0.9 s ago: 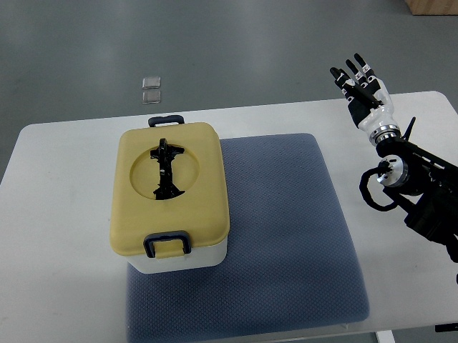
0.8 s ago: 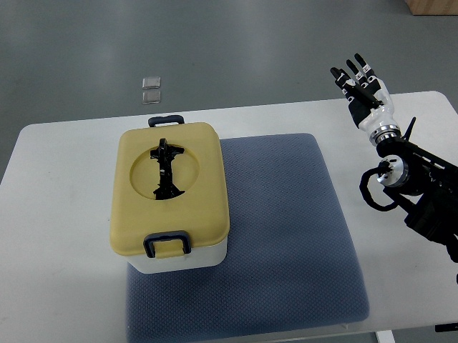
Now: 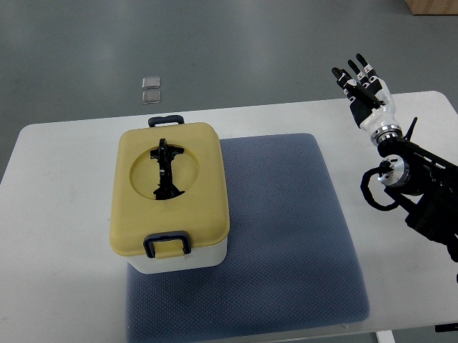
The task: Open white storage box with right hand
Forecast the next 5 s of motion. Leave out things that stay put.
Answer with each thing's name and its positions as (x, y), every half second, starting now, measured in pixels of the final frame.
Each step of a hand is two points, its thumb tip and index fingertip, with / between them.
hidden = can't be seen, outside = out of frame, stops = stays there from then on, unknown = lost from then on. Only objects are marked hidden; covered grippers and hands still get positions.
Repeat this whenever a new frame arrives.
yellow lid with black handle: (170, 186) (170, 186) (170, 186) (170, 186) (170, 186) (170, 186) (170, 186) (170, 186) (170, 186) (172, 185) (204, 158)
white and black robot hand: (339, 81)/(358, 55) (342, 74)/(361, 46) (325, 48)/(343, 17) (265, 58)/(242, 5) (211, 121)/(145, 81) (191, 159)/(120, 145) (182, 172)/(122, 167) (179, 178)/(139, 180) (180, 173)/(150, 176) (180, 169)/(162, 175) (216, 137)/(199, 141)

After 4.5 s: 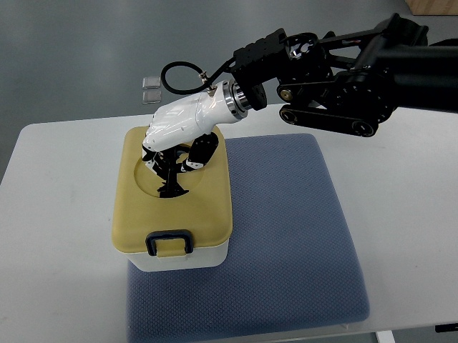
yellow lid with black handle: (172, 185) (204, 158) (236, 130) (266, 116) (287, 155) (288, 176) (282, 192) stops
white and black robot hand: (180, 169)/(162, 175) (217, 136)/(199, 141) (254, 103)/(236, 107) (288, 85)/(271, 88) (311, 130)/(294, 131) (307, 158)/(283, 151) (295, 181)/(263, 166) (286, 169)/(257, 133) (281, 139)/(268, 87) (291, 103)/(301, 60) (312, 88)/(332, 61)

